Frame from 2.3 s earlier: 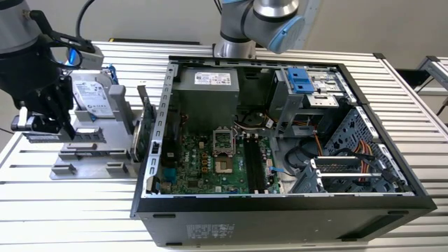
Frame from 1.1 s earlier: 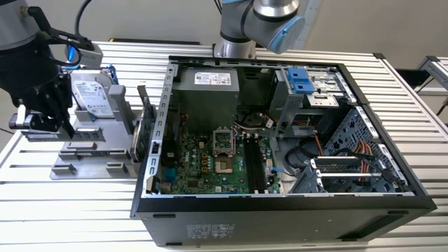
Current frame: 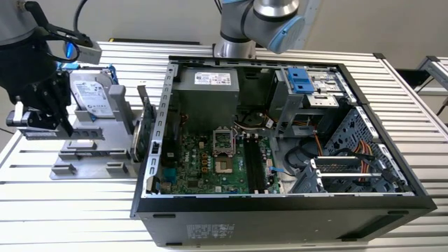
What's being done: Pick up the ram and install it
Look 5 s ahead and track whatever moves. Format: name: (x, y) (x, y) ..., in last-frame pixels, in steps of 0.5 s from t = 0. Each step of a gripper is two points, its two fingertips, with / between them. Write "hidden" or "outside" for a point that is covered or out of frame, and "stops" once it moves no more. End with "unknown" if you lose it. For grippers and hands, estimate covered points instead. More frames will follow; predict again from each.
RAM stick: (62, 134) (61, 133) (60, 132) (59, 131) (58, 130) (58, 128) (56, 127) (54, 125) (53, 124) (52, 122) (51, 121)
gripper: (65, 133)/(65, 133) (64, 132)/(64, 132) (63, 131)/(63, 131) (63, 130)/(63, 130) (62, 128)/(62, 128) (61, 127)/(61, 127) (60, 126)/(60, 126) (58, 124)/(58, 124) (58, 122)/(58, 122) (57, 121)/(57, 121) (55, 119)/(55, 119)

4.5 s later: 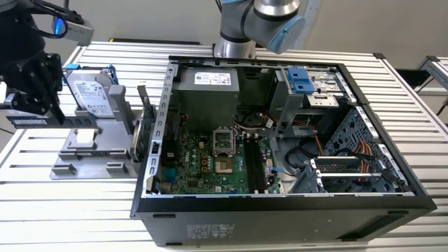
RAM stick: (52, 122) (51, 121) (50, 119) (49, 118) (48, 117) (46, 115) (45, 112) (43, 109) stops
gripper: (57, 121)/(57, 121) (55, 119)/(55, 119) (54, 118)/(54, 118) (54, 117)/(54, 117) (53, 115)/(53, 115) (51, 113)/(51, 113) (49, 110)/(49, 110) (47, 107)/(47, 107) stops

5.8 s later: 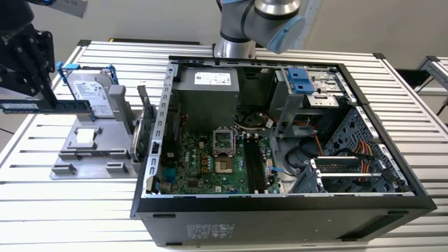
RAM stick: (45, 106) (50, 106) (57, 106) (66, 106) (74, 105) (81, 105) (89, 105) (97, 104) (106, 104) (114, 104) (123, 104)
gripper: (49, 105)/(49, 105) (54, 104)/(54, 104) (62, 104)/(62, 104) (71, 104)/(71, 104) (76, 104)/(76, 104) (84, 103)/(84, 103) (92, 103)/(92, 103) (101, 103)/(101, 103) (110, 103)/(110, 103) (121, 103)/(121, 103) (130, 104)/(130, 104)

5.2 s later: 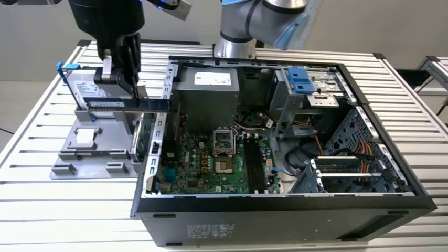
RAM stick: (127, 104) (130, 104) (133, 105) (137, 105) (140, 105) (143, 105) (147, 105) (151, 105) (155, 105) (158, 105) (161, 105)
gripper: (133, 104)/(133, 104) (140, 104)/(140, 104) (143, 104)/(143, 104) (143, 104)/(143, 104) (146, 104)/(146, 104) (149, 104)/(149, 104) (152, 104)/(152, 104) (156, 104)/(156, 104) (160, 104)/(160, 104) (163, 104)/(163, 104) (166, 104)/(166, 104)

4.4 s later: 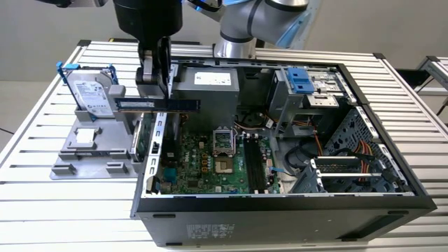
RAM stick: (158, 105) (160, 105) (164, 105) (167, 105) (171, 105) (174, 105) (177, 105) (180, 105) (184, 106) (186, 106) (189, 105)
gripper: (162, 104)/(162, 104) (165, 104)/(165, 104) (169, 104)/(169, 104) (172, 104)/(172, 104) (175, 104)/(175, 104) (178, 104)/(178, 104) (182, 104)/(182, 104) (185, 104)/(185, 104) (188, 104)/(188, 104) (191, 105)/(191, 105) (194, 105)/(194, 105)

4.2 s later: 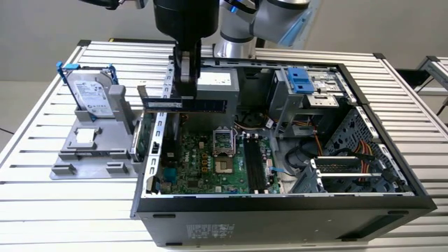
RAM stick: (185, 106) (188, 105) (190, 105) (193, 105) (196, 105) (198, 105) (201, 105) (203, 105) (206, 105) (208, 106) (211, 106)
gripper: (189, 104)/(189, 104) (193, 105)/(193, 105) (195, 105)/(195, 105) (198, 105)/(198, 105) (200, 105)/(200, 105) (203, 105)/(203, 105) (205, 105)/(205, 105) (208, 105)/(208, 105) (211, 105)/(211, 105) (214, 105)/(214, 105) (216, 105)/(216, 105)

